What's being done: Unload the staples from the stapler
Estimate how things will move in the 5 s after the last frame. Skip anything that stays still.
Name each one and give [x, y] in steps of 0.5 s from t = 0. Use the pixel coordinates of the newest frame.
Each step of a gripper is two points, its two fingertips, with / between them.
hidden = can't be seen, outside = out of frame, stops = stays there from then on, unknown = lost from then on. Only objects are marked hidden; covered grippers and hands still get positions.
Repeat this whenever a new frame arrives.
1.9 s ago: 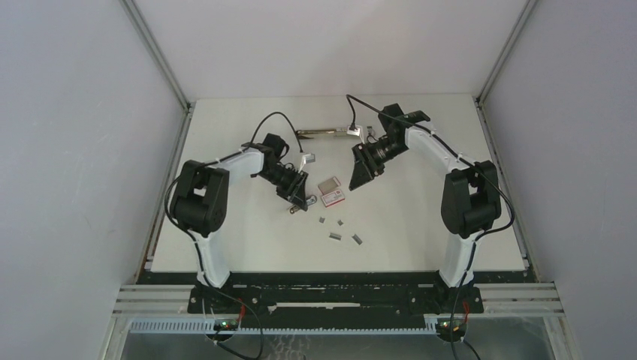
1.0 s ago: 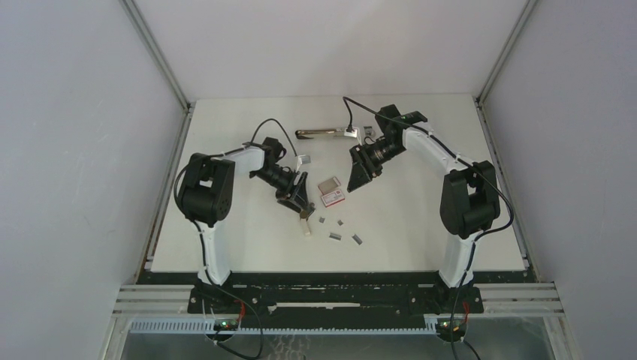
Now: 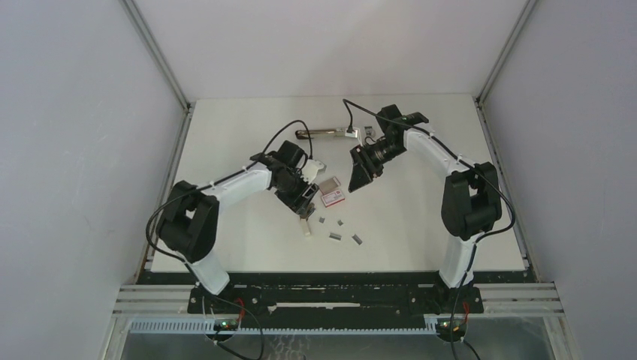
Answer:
robot's left gripper: [293, 203]/[305, 214] [300, 202]/[310, 214] [304, 211]/[309, 217] [303, 211]/[307, 215] [300, 209]/[304, 213] [301, 213]/[304, 214] [296, 212]/[300, 212] [291, 208]/[298, 208] [286, 194]/[300, 201] [296, 200]/[309, 211] [299, 205]/[307, 214]
robot's right gripper: [349, 190]/[353, 186] [351, 188]/[355, 184] [356, 184]/[361, 179] [356, 184]/[361, 179] [354, 184]/[361, 178] [353, 186]/[360, 178] [349, 190]/[357, 181] [349, 191]/[357, 181] [350, 191]/[359, 181] [355, 184]/[365, 173] [355, 184]/[365, 172]

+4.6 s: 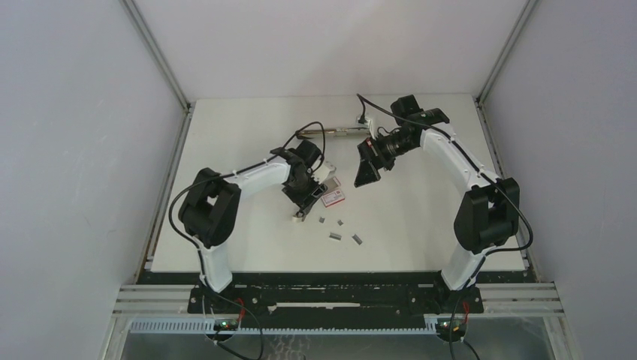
small beige and grey stapler: [301, 212] [299, 212] [297, 212] [297, 197] [301, 173] [305, 158] [303, 154] stops
robot's left gripper: [297, 202]/[308, 212] [300, 206]/[307, 214] [301, 209]/[304, 212] [301, 197]/[303, 200] [309, 166]/[310, 170] [311, 154]/[312, 158] [308, 153]/[308, 157] [307, 147]/[307, 155] [307, 137]/[308, 150] [293, 118]/[303, 143] [268, 175]/[283, 198]

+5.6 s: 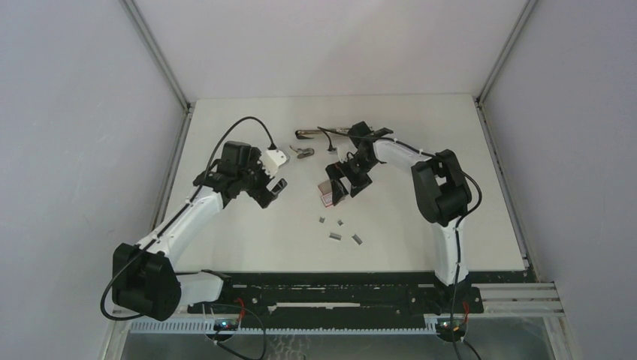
red and white staple box sleeve: [333, 198] [321, 199] [293, 197] [283, 193] stops
open cardboard staple tray: [328, 185] [328, 185] [328, 185] [328, 185] [328, 185] [328, 185] [328, 185] [328, 185] [334, 186] [345, 188] [352, 187]
robot's left gripper: [259, 175]/[277, 196] [241, 170]/[262, 187] [232, 171]/[255, 187] [232, 176]/[253, 193] [245, 185]/[262, 206] stops
robot's right gripper: [334, 203]/[351, 196] [319, 210]/[336, 202] [285, 209]/[301, 200] [292, 183]/[309, 173] [341, 182]/[361, 170] [342, 186]/[361, 173] [319, 176]/[334, 156] [315, 190]/[329, 171] [319, 189]/[330, 175] [334, 191]/[344, 180] [346, 190]/[357, 180]

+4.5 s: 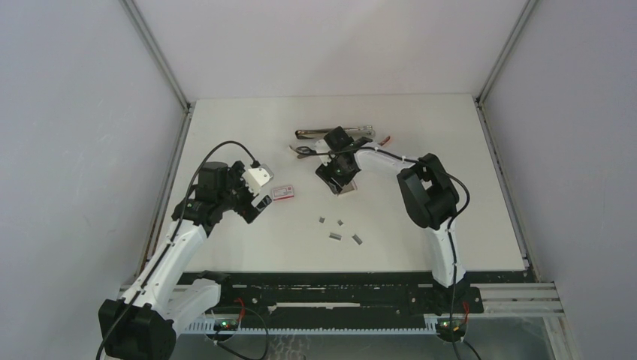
open cardboard staple tray: [346, 188] [353, 187] [359, 186] hidden hidden hidden hidden hidden hidden hidden hidden
robot's right gripper: [336, 191]/[345, 180] [347, 190]/[358, 180] [350, 185]/[365, 169] [357, 230]/[366, 217] [356, 236]/[362, 228] [357, 238]/[361, 232] [358, 237]/[360, 233] stops

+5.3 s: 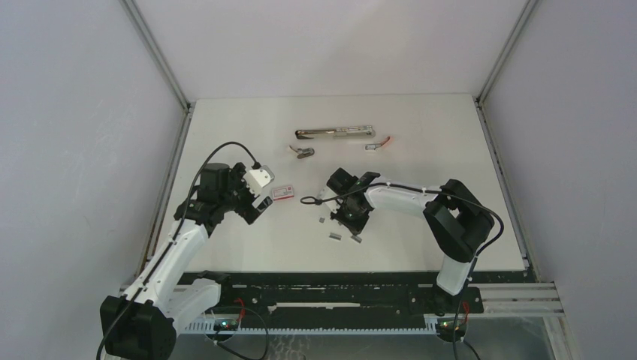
grey staple strip: [356, 239] [356, 237] [357, 237] [354, 219] [350, 201] [350, 199] hidden hidden hidden hidden hidden
robot's right gripper: [354, 234]/[354, 234] [354, 232]/[355, 230] [354, 234]/[355, 232] [355, 233]/[356, 233] [360, 195]/[360, 195] [361, 194]/[361, 194] [347, 206]/[350, 203] [333, 231]/[336, 225] [334, 236]/[337, 230] stops

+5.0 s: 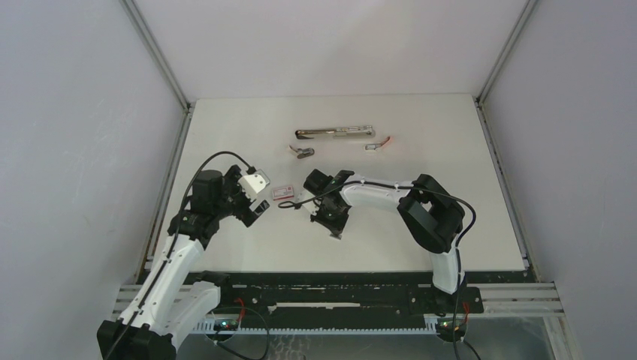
grey staple strip: [335, 236] [335, 224] [351, 181] [354, 180] stops
robot's right gripper: [336, 234]/[336, 234] [338, 221]/[338, 220] [353, 181]/[354, 181] [357, 179]/[357, 179] [357, 181]/[357, 181] stops

